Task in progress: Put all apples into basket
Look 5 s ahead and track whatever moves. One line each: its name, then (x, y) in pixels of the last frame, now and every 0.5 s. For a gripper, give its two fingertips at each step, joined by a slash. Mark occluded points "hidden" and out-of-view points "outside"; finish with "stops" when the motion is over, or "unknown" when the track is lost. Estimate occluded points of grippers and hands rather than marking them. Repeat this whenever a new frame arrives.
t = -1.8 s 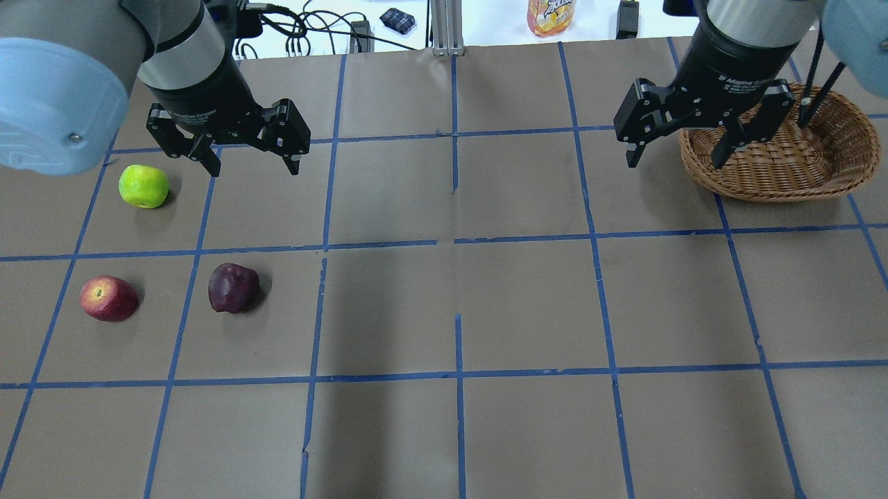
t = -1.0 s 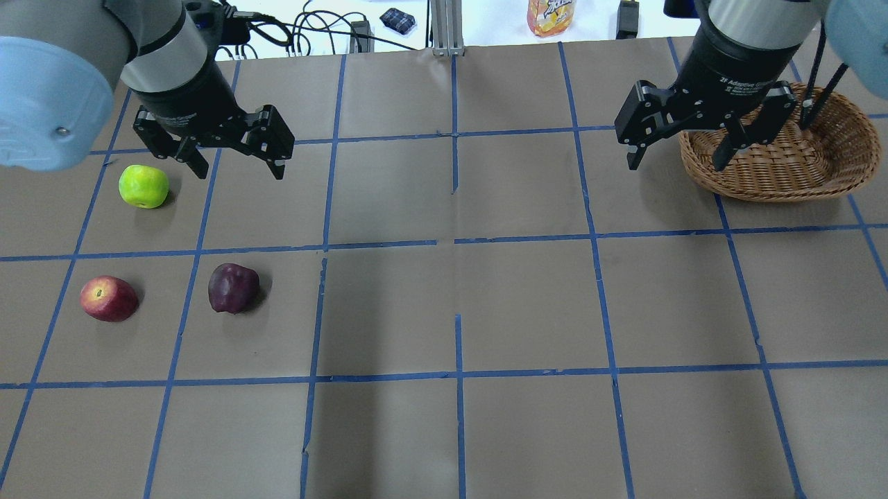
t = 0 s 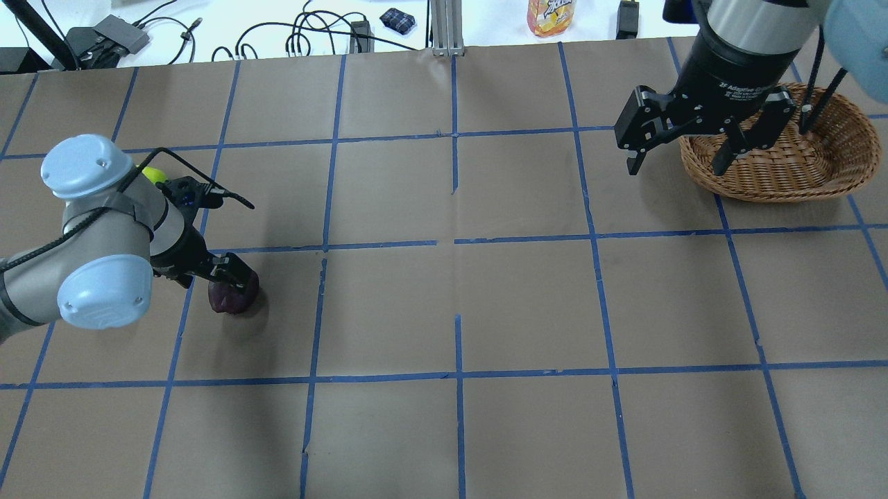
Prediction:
dark purple apple: (233, 288) (247, 277) (261, 265) (276, 254) (385, 246) (444, 246) (451, 243) stops
robot's left gripper: (193, 282)/(243, 287) (206, 294)/(252, 298) (214, 284)/(254, 287) (257, 255)/(299, 251) (372, 241)/(413, 227) (426, 254)/(466, 239) (413, 227)/(460, 211) (303, 202)/(358, 197) (157, 207)/(212, 214) (76, 254)/(122, 267) (82, 285)/(124, 299)
robot's right gripper: (633, 169)/(711, 170) (633, 170)/(711, 170) (633, 170)/(711, 170) (632, 169)/(711, 170) (630, 167)/(708, 169) (621, 177)/(695, 178) (604, 177)/(670, 178) (543, 195)/(604, 189) (470, 215)/(524, 202) (440, 233)/(489, 219) (429, 246)/(475, 231)

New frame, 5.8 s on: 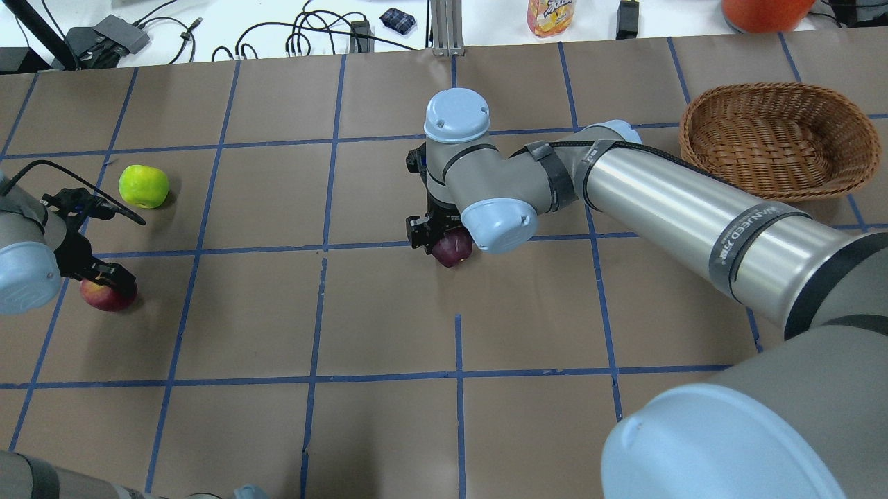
dark purple apple: (451, 244) (519, 186) (673, 126) (802, 111) (840, 127) (844, 136) (845, 142) (839, 144) (838, 144) hidden (838, 144)
red apple: (108, 290) (183, 271) (322, 240) (426, 238) (444, 237) (457, 219) stops
robot's left gripper: (93, 282)/(130, 292) (159, 265)/(199, 269) (306, 238)/(346, 228) (406, 239)/(444, 227) (425, 237)/(462, 224) (409, 216)/(455, 198) (311, 190)/(362, 183) (167, 177)/(222, 183) (56, 188)/(106, 196) (96, 182)/(140, 189) (123, 176)/(163, 183)
robot's right gripper: (429, 250)/(472, 236) (487, 193)/(531, 186) (649, 114)/(699, 119) (772, 107)/(823, 112) (812, 125)/(863, 124) (815, 133)/(865, 131) (818, 139)/(867, 138) (819, 134)/(877, 132) (767, 107)/(825, 108) (575, 119)/(630, 127) (462, 169)/(513, 178)

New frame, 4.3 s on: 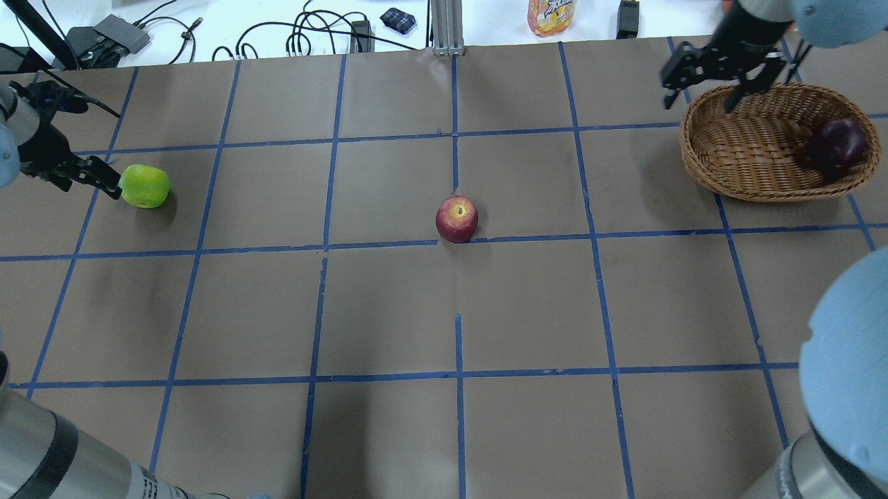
red apple: (457, 219) (457, 219) (457, 219) (457, 219) (460, 214) (488, 180) (545, 135) (686, 88) (769, 102) (795, 124) (792, 136)
green apple: (144, 186) (144, 186) (144, 186) (140, 185) (135, 185) (130, 186) (137, 186) (217, 190) (342, 215) (430, 241) (453, 240)
robot's left gripper: (70, 186)/(116, 193) (118, 177)/(159, 184) (124, 178)/(165, 185) (121, 180)/(162, 187) (110, 176)/(151, 184) (103, 179)/(142, 186) (117, 174)/(154, 181) (186, 180)/(227, 178) (321, 211)/(364, 200) (410, 244)/(451, 229) (430, 242)/(470, 225)
robot's right gripper: (664, 106)/(719, 110) (500, 147)/(553, 155) (447, 185)/(497, 194) (439, 203)/(487, 210) (437, 215)/(483, 222) (440, 207)/(479, 214) (521, 127)/(563, 136) (674, 80)/(720, 81) (751, 103)/(795, 98) (781, 125)/(823, 120) (775, 137)/(815, 134)

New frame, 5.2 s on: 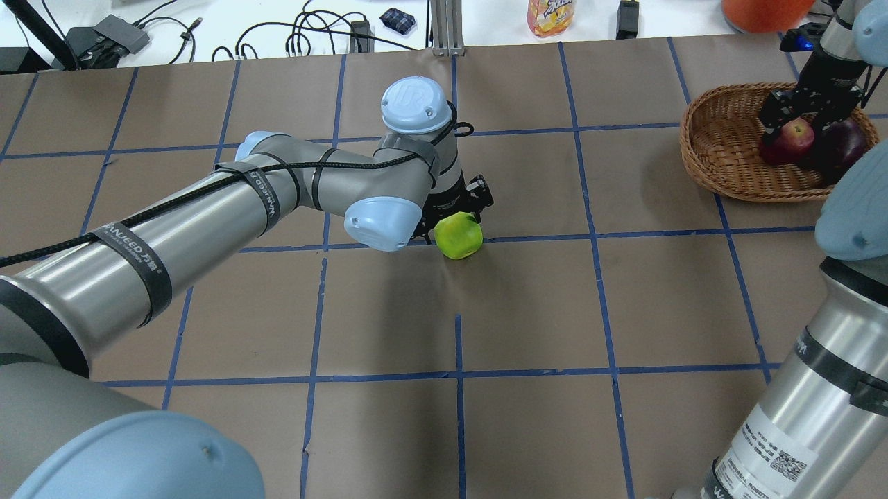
green apple: (458, 236) (458, 236) (458, 236) (458, 236) (458, 236) (458, 236) (456, 236) (449, 237) (443, 237) (480, 180) (614, 116)
robot's left gripper: (429, 238)/(474, 219) (409, 221)/(457, 202) (336, 206)/(395, 189) (263, 192)/(329, 182) (239, 184)/(306, 178) (233, 180)/(301, 177) (224, 180)/(292, 179) stops
robot's right gripper: (770, 140)/(809, 138) (768, 129)/(818, 125) (667, 93)/(720, 91) (506, 131)/(559, 125) (454, 185)/(507, 180) (436, 213)/(488, 210) (437, 229)/(487, 226) (424, 240)/(472, 238) (420, 240)/(466, 238) (442, 188)/(489, 189) (595, 97)/(647, 105)

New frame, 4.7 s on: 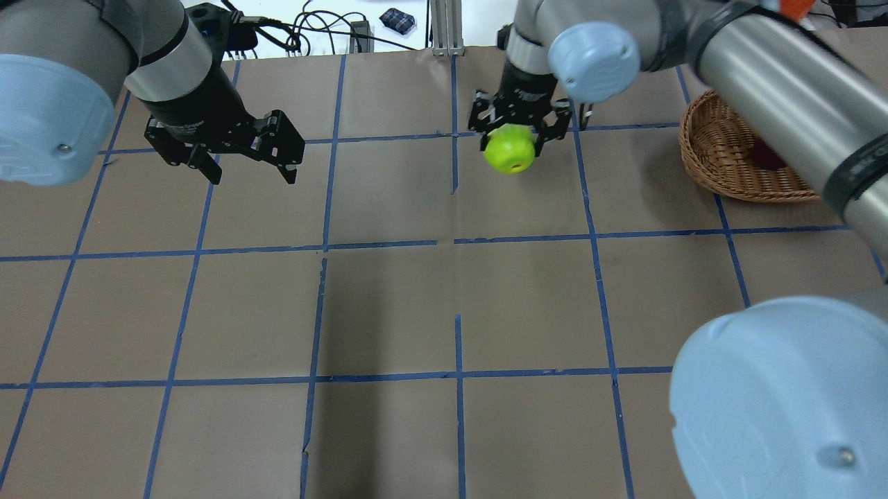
green apple: (509, 148) (674, 98) (725, 109) (743, 126) (742, 143) stops
robot's right gripper: (486, 149)/(534, 154) (655, 93)/(709, 96) (720, 111)/(770, 111) (717, 126)/(765, 125) (719, 134)/(771, 134) (735, 113)/(794, 114) (713, 98)/(783, 97) (629, 127)/(704, 129) (600, 145)/(675, 145) (604, 157)/(678, 156) (621, 166)/(696, 166)

